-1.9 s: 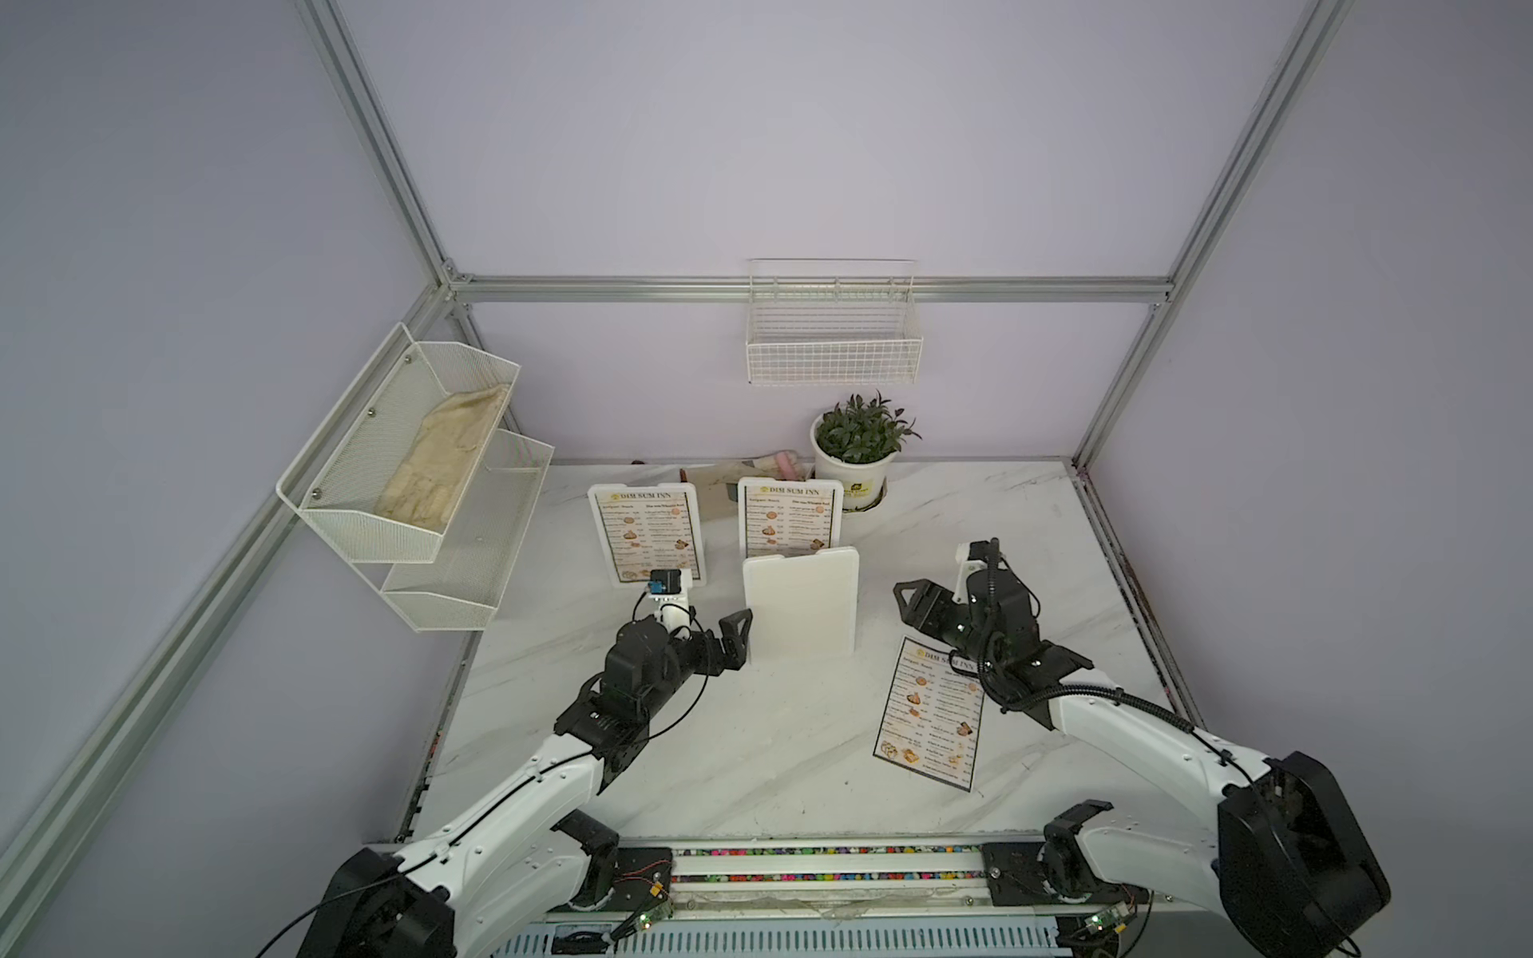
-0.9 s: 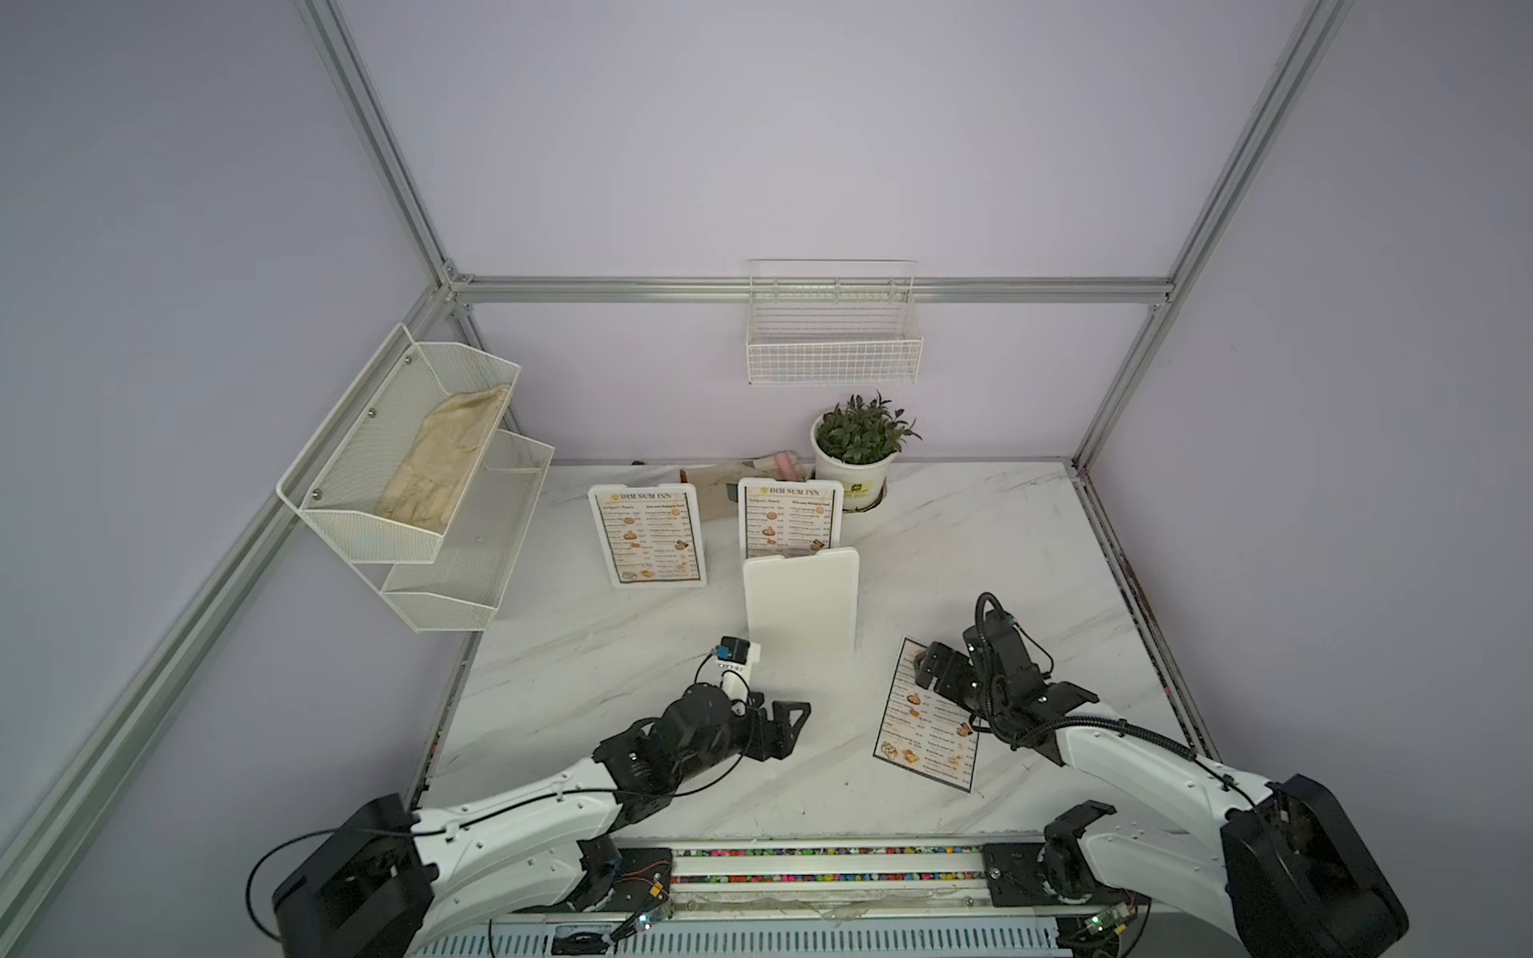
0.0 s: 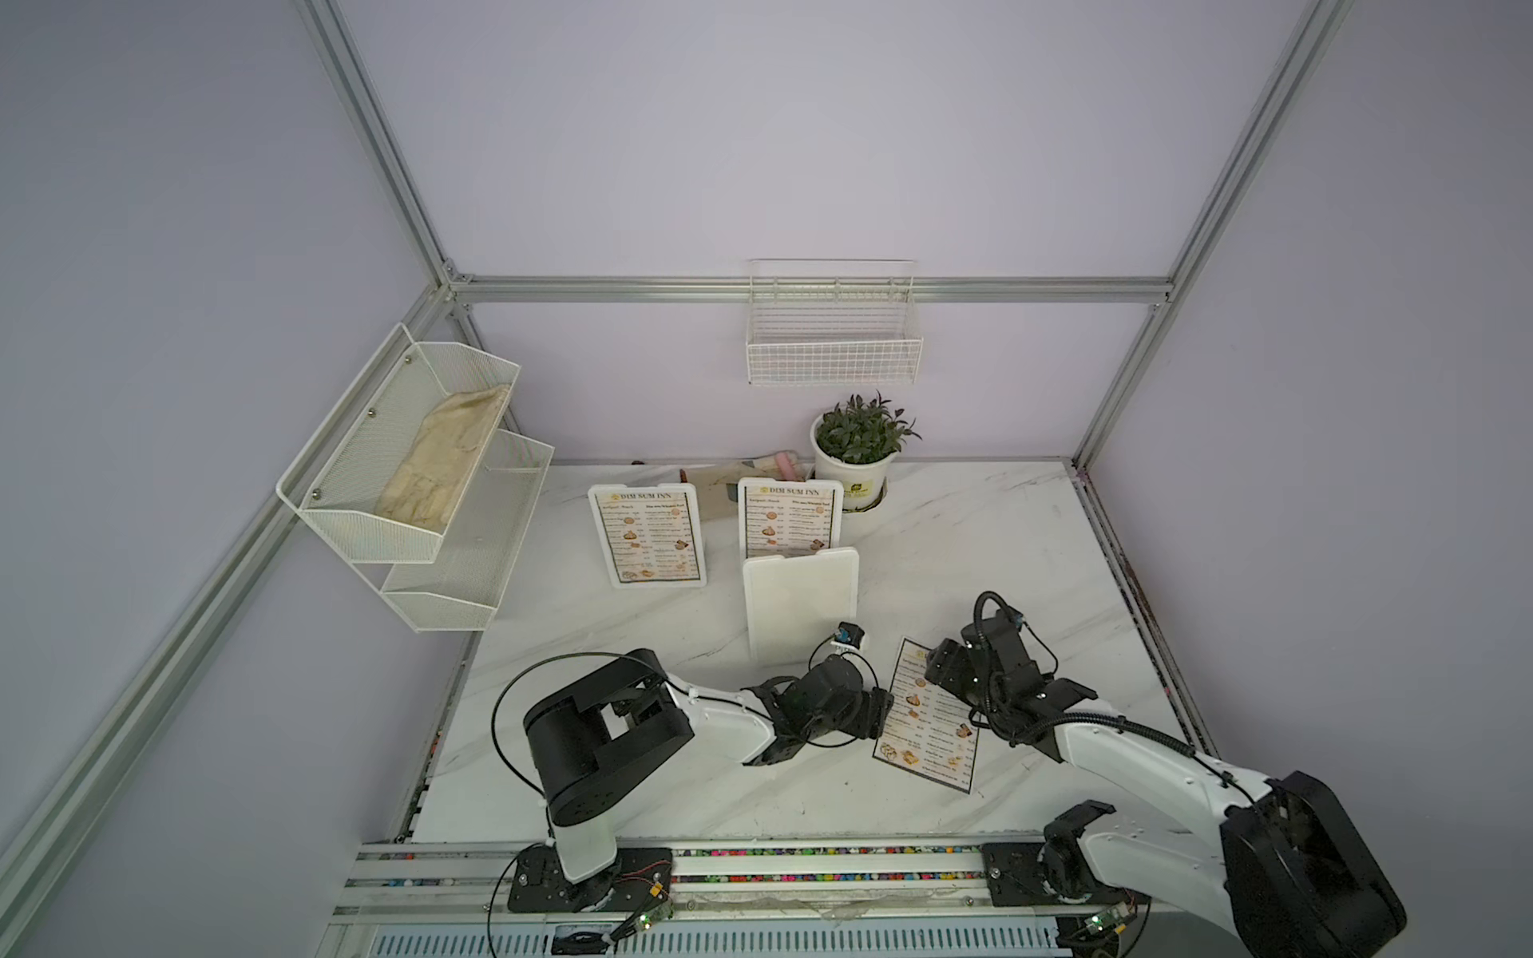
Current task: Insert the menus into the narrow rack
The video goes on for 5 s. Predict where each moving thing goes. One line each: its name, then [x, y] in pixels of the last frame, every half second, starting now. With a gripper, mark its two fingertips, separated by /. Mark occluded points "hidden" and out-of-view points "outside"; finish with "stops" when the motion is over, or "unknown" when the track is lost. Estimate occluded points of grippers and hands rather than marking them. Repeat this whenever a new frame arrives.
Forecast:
dim sum menu sheet: [929, 714] [928, 713] [923, 702] [916, 693] [909, 684] [902, 676] [885, 673] [866, 657] [852, 642] [845, 637] [836, 630]
robot's left gripper: [853, 688]/[893, 701] [870, 685]/[909, 698] [882, 680]/[918, 692] [881, 673]/[915, 684] [860, 645]/[900, 662] [771, 639]/[821, 661] [783, 640]/[815, 656] [810, 634]/[837, 653] [841, 635]/[849, 644] [839, 634]/[840, 635] [827, 631]/[828, 632]
robot's right gripper: [934, 656]/[974, 680] [944, 671]/[986, 703] [928, 658]/[964, 684] [927, 673]/[944, 684] [931, 659]/[937, 662] [921, 651]/[923, 652] [907, 646]/[908, 646] [887, 631]/[888, 631] [874, 616]/[875, 616] [868, 613]/[872, 611] [873, 609]/[895, 601]

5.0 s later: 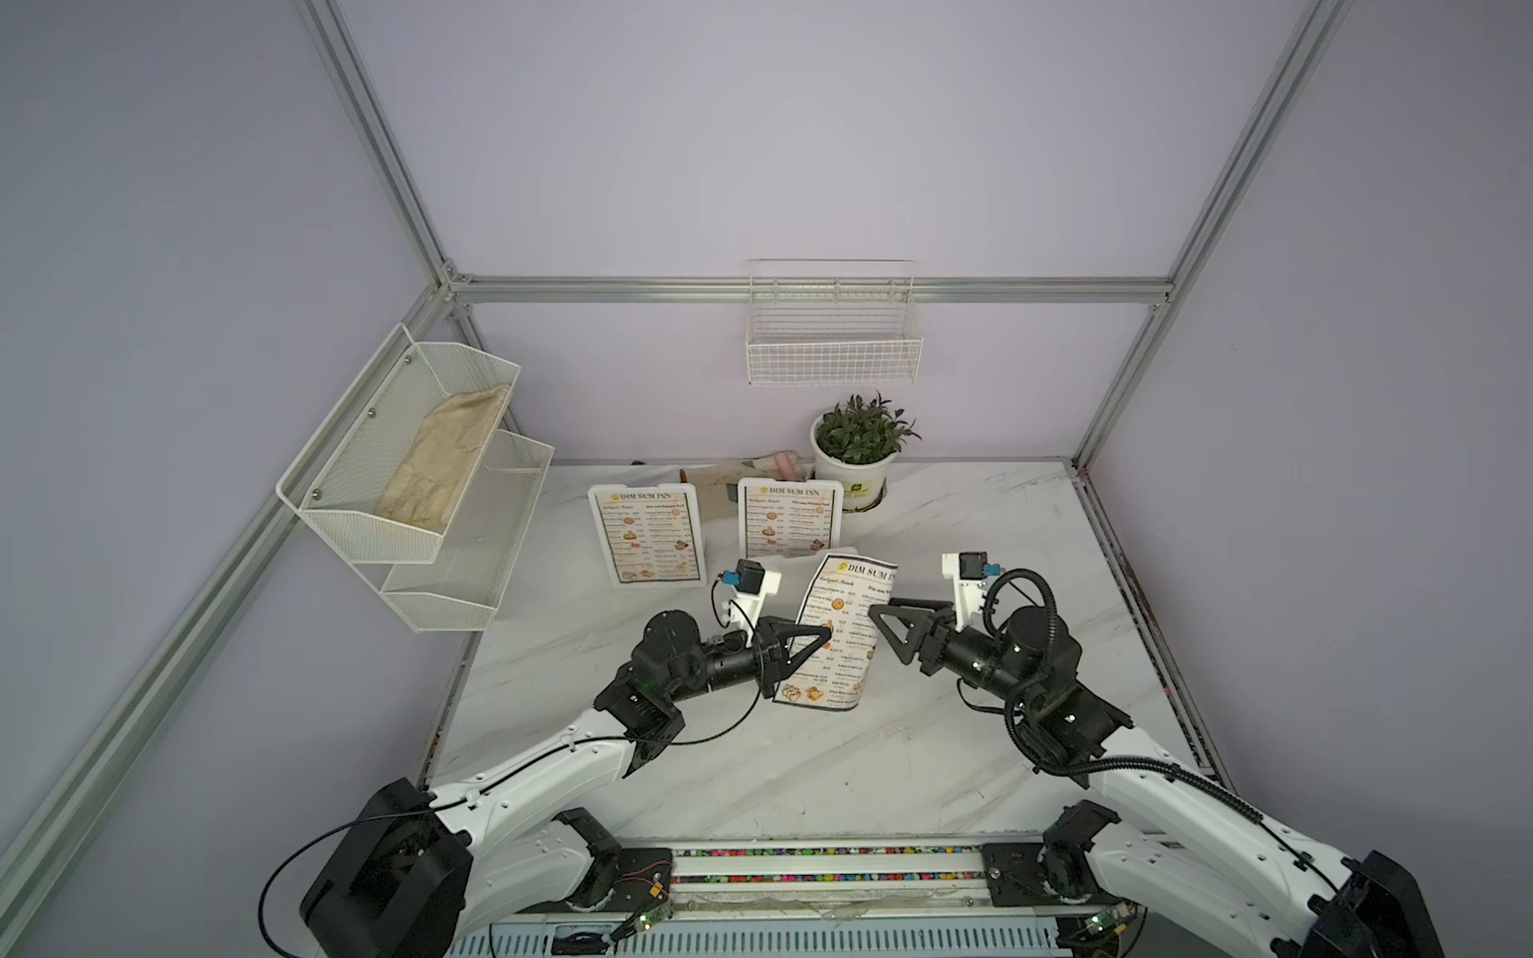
dim sum menu sheet: [836, 630] [831, 624] [831, 623] [836, 623] [822, 618] [824, 618] [838, 617] [846, 615] [846, 611] [843, 594] [829, 553]
robot's left gripper: [828, 631]/[829, 632] [819, 626]/[820, 628] [823, 625]/[824, 626] [821, 624]/[822, 625] [808, 621]/[809, 622] [813, 621]/[814, 622] [823, 615]/[824, 617] [818, 609]/[819, 610] [818, 609]/[819, 610] [811, 603]/[819, 614] [794, 586]/[800, 592]
robot's right gripper: [872, 610]/[891, 603] [869, 637]/[895, 611] [854, 656]/[865, 620] [873, 665]/[876, 622] [877, 655]/[879, 627] [867, 653]/[872, 615] [854, 653]/[851, 614] [868, 639]/[866, 617] [854, 615]/[854, 611] [852, 593]/[852, 592] [839, 554]/[839, 553]

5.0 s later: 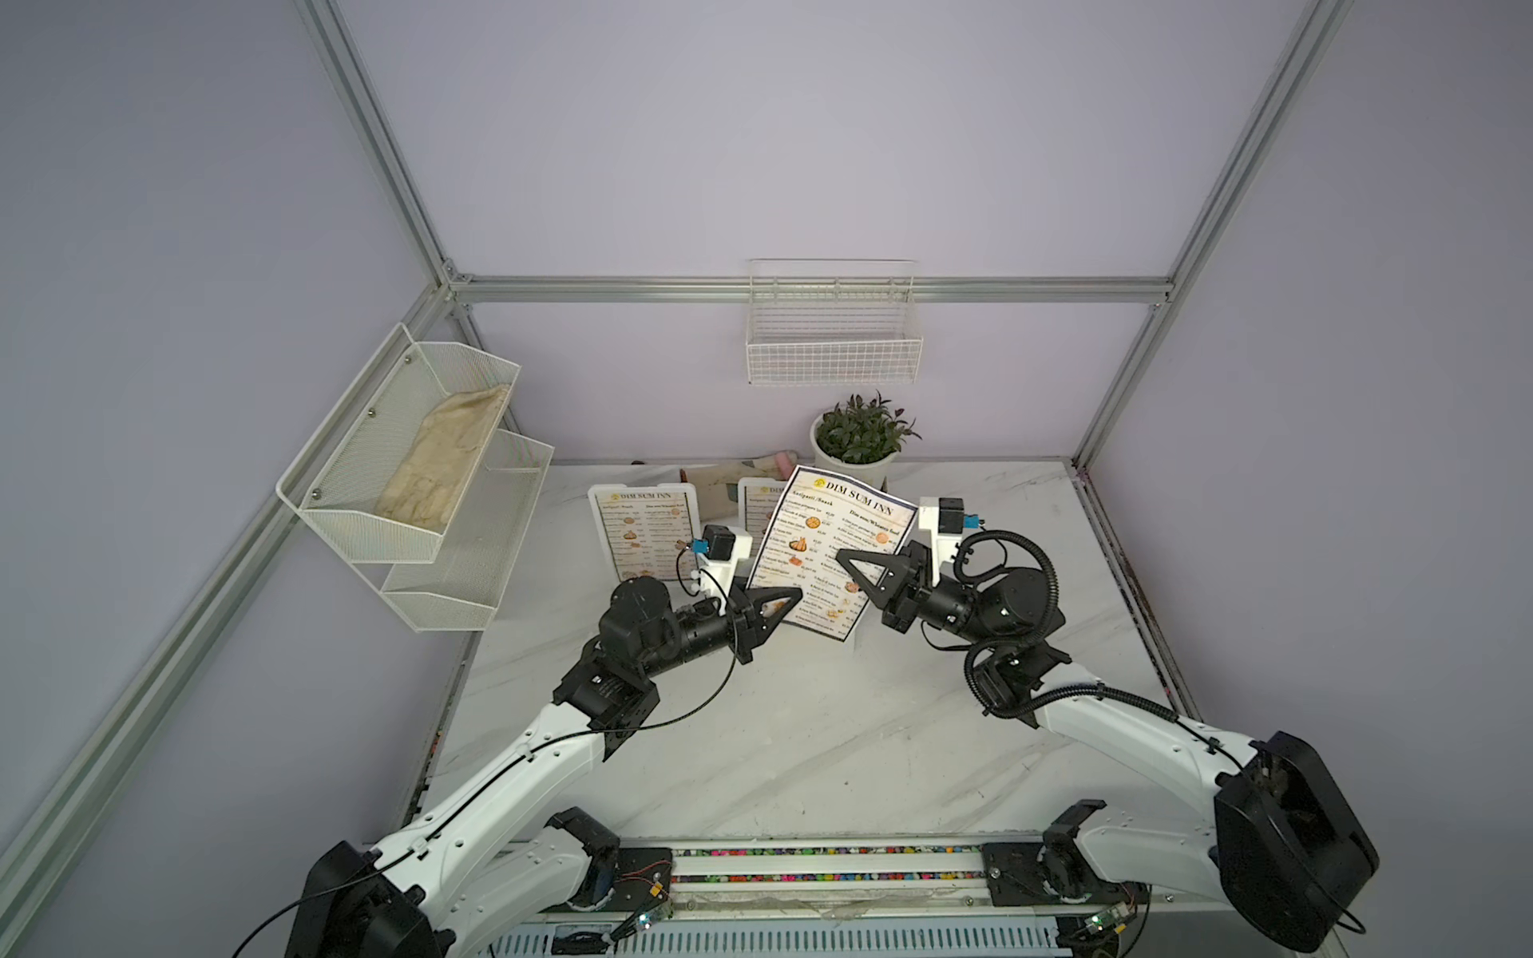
dim sum menu sheet: [829, 553] [808, 529] [786, 505] [788, 498] [795, 481] [794, 479] [792, 476] [791, 475] [793, 476] [799, 480] [802, 489]
robot's left gripper: [794, 586]/[800, 592] [781, 565]/[786, 569] [754, 535]/[763, 539] [743, 522]/[751, 525] [744, 508]/[749, 509] [747, 496]/[751, 497] stops
robot's right gripper: [839, 554]/[839, 553] [822, 529]/[823, 528] [793, 508]/[793, 507] [797, 499]/[798, 498] [803, 482]/[803, 481] [798, 467]/[798, 466] [795, 472]/[795, 471] [796, 469]/[796, 469] [799, 475]/[799, 474] [809, 480]/[810, 479] [814, 489]/[814, 489]

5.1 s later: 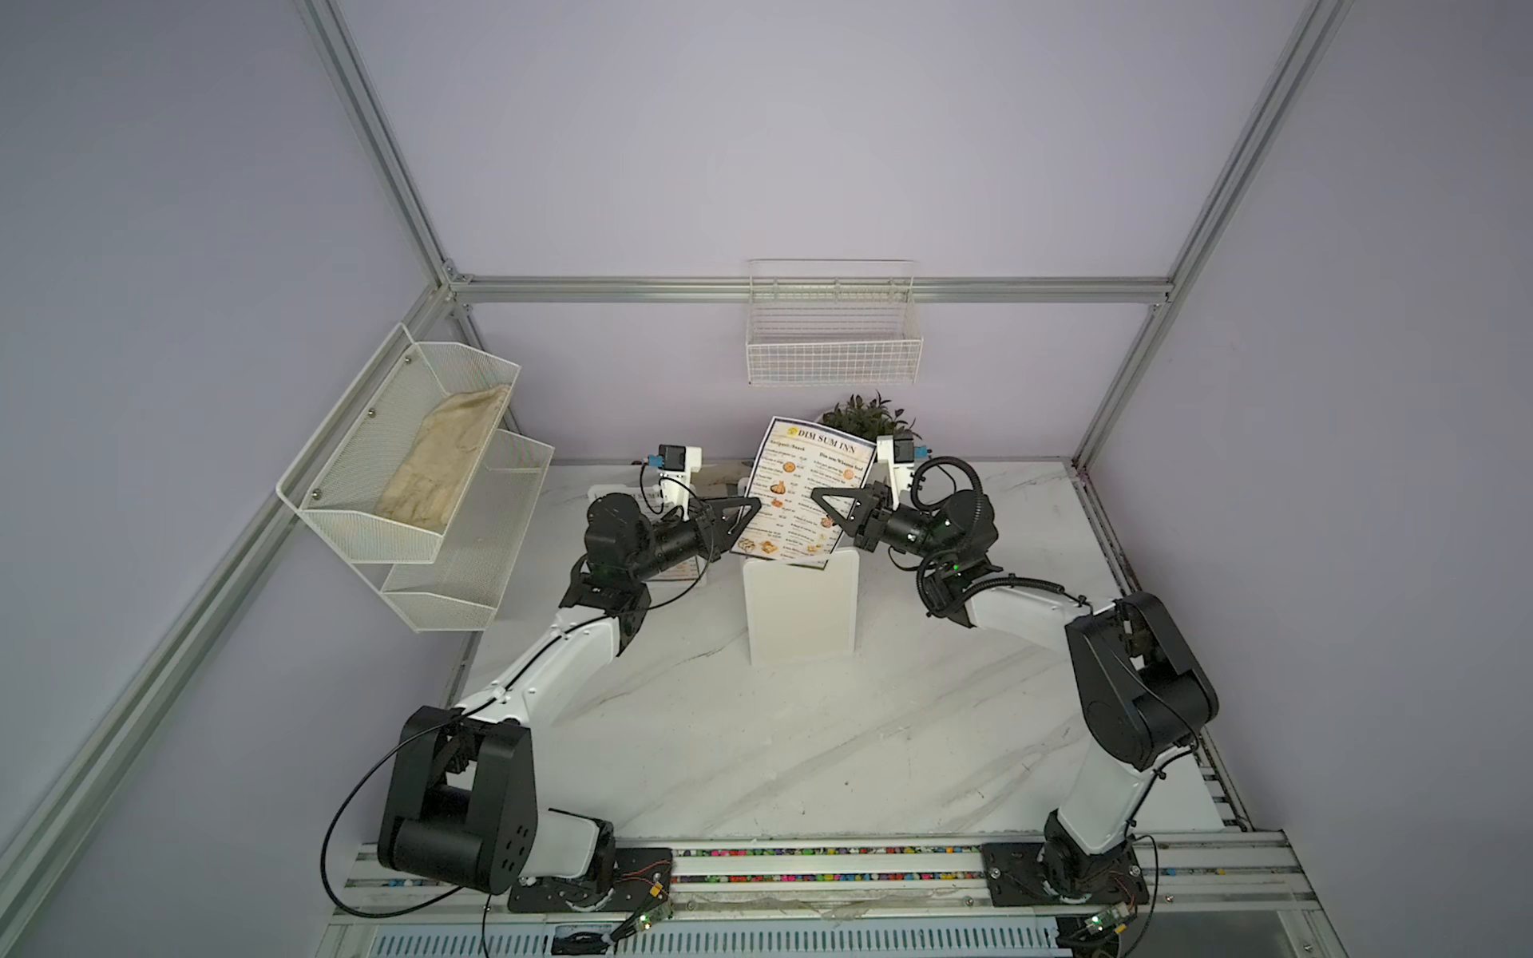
dim sum menu sheet: [802, 491] [806, 492] [809, 494] [807, 497] [807, 505] [807, 509] [805, 508] [805, 527] stops

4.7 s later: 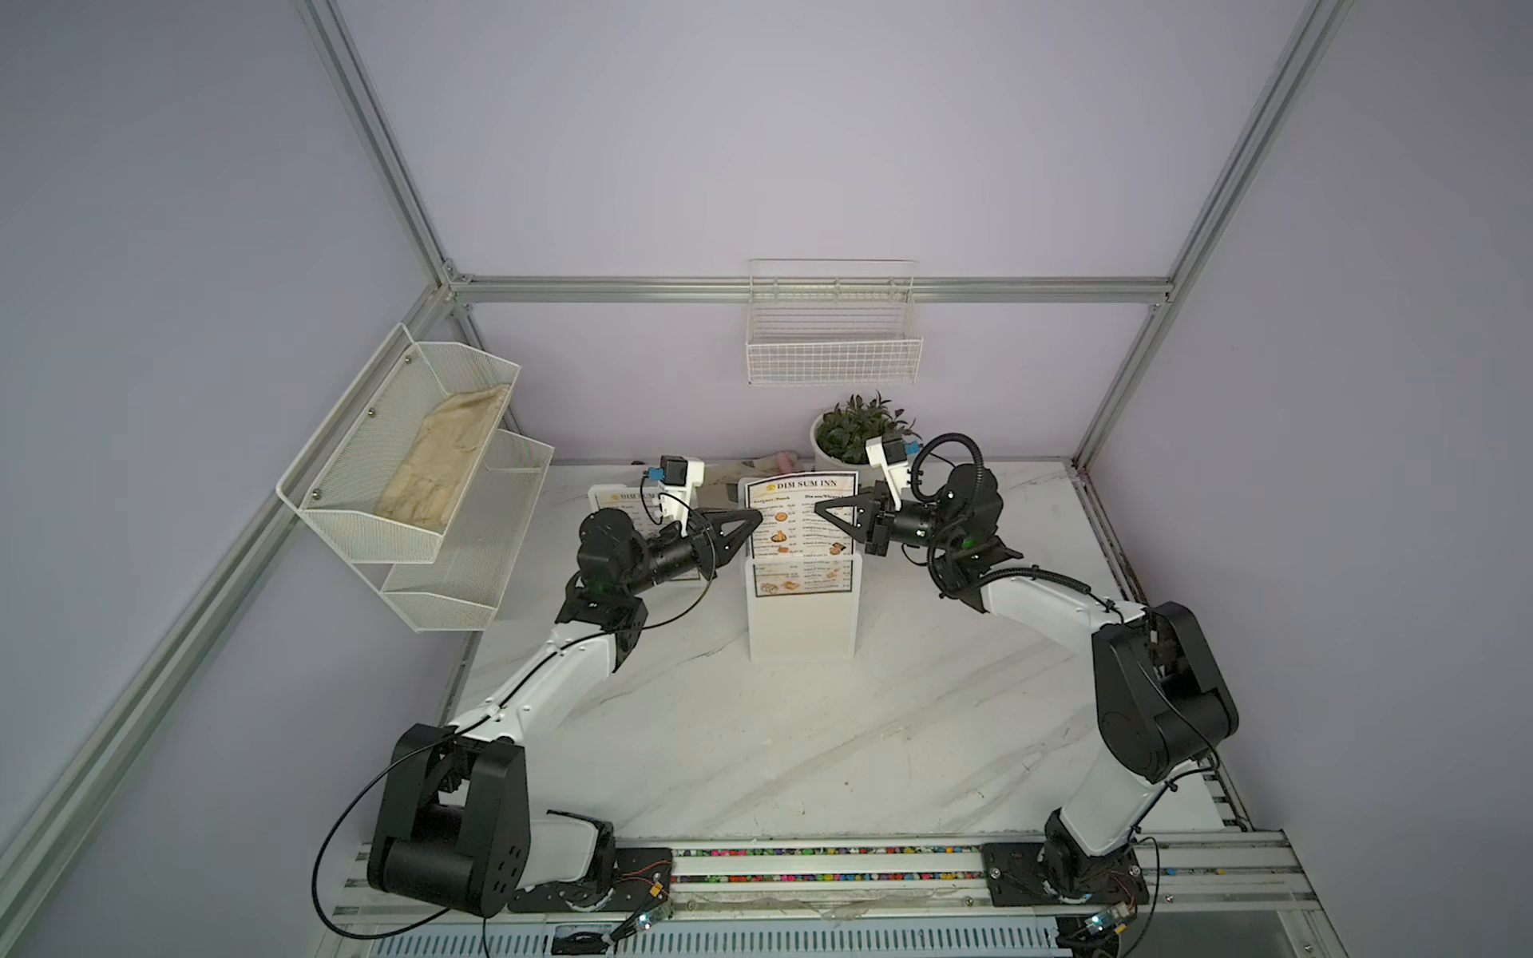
dim sum menu sheet: [802, 534] [803, 538] [804, 541] [805, 551] [806, 558] [809, 557] [810, 559] [810, 564] [808, 567] stops
robot's left gripper: [758, 514]/[761, 516] [760, 514]/[761, 515] [763, 522]/[764, 523] [757, 519]/[765, 525] [747, 514]/[763, 524] [767, 527]/[768, 528] [766, 525]/[773, 530] [712, 533]/[753, 558] [638, 612]/[695, 620] stops

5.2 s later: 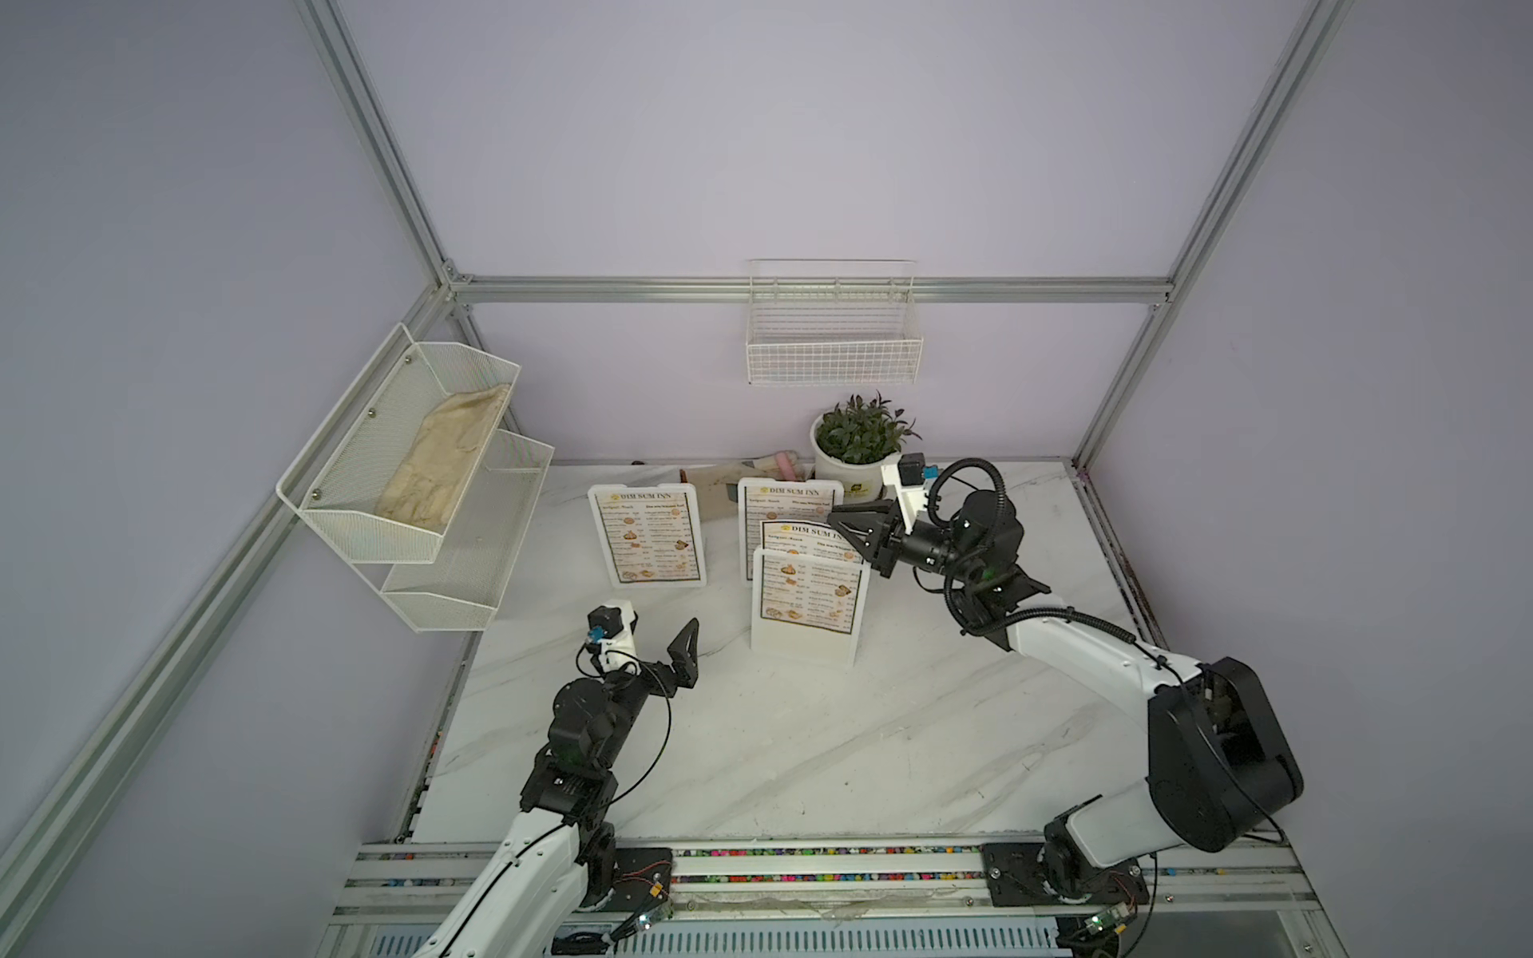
dim sum menu sheet: [812, 577] [810, 577] [810, 577] [810, 586] [810, 589] [808, 599] [807, 605] [809, 606] [810, 606] [822, 604] [842, 602]
white narrow menu rack: [810, 604] [810, 604] [810, 604] [808, 604] [807, 604] [807, 604] [807, 604] [809, 604] [810, 604] [822, 602] [842, 600]
robot's left gripper: [637, 614]/[695, 621] [637, 613]/[695, 621] [636, 613]/[694, 621] [636, 614]/[694, 622] [636, 614]/[694, 622] [636, 614]/[694, 622] [636, 614]/[694, 622] [637, 614]/[695, 622] [685, 620]/[734, 644] [736, 588]/[777, 615] [794, 574]/[829, 602]
robot's right gripper: [828, 519]/[832, 512] [827, 490]/[835, 486] [809, 499]/[819, 496] [812, 527]/[820, 524] [805, 500]/[815, 497] [803, 529]/[812, 526] [804, 541]/[812, 538] [818, 540]/[826, 538] [869, 576]/[907, 570] [848, 619]/[886, 611] [848, 617]/[885, 612]

